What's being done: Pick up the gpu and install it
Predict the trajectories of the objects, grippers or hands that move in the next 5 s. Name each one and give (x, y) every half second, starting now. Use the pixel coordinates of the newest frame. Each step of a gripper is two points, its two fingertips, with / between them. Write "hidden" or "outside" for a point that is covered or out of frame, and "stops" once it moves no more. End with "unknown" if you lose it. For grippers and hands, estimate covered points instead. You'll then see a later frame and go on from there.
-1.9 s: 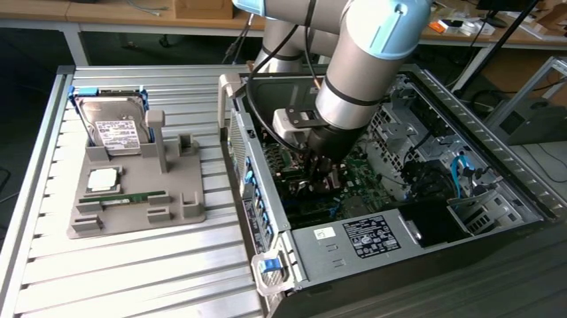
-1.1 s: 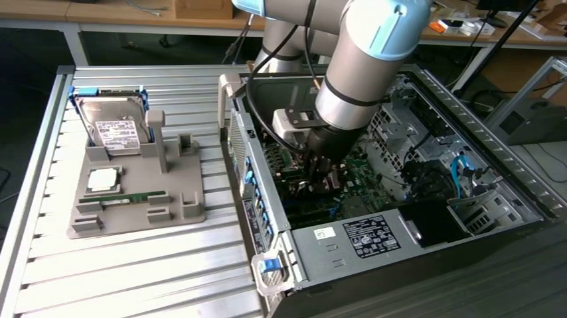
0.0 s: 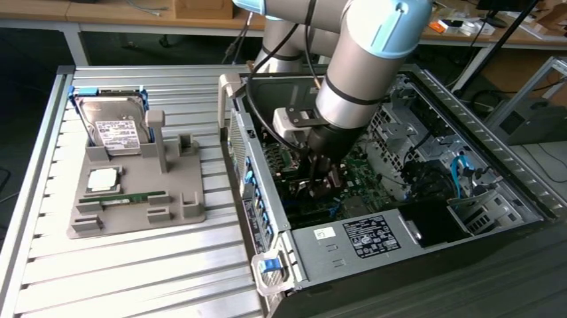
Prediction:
gripper: (300, 178)/(307, 198) (302, 170)/(310, 190) (303, 165)/(309, 180) (308, 170)/(310, 174) (318, 171)/(318, 172) (328, 171)/(329, 171) (336, 170)/(336, 170) (336, 170)/(336, 170) (336, 170)/(336, 170) (324, 172)/(324, 172) (311, 176)/(312, 176)

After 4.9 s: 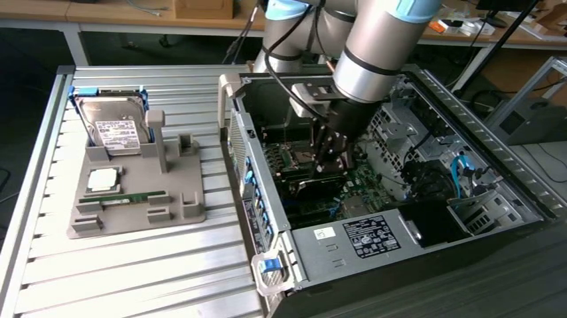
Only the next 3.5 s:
gripper: (314, 175)/(314, 175) (304, 178)/(304, 178) (299, 180)/(299, 180) (297, 181)/(297, 182) (296, 182)/(296, 183) (296, 183)/(296, 183) (297, 179)/(297, 180) (304, 177)/(304, 177)

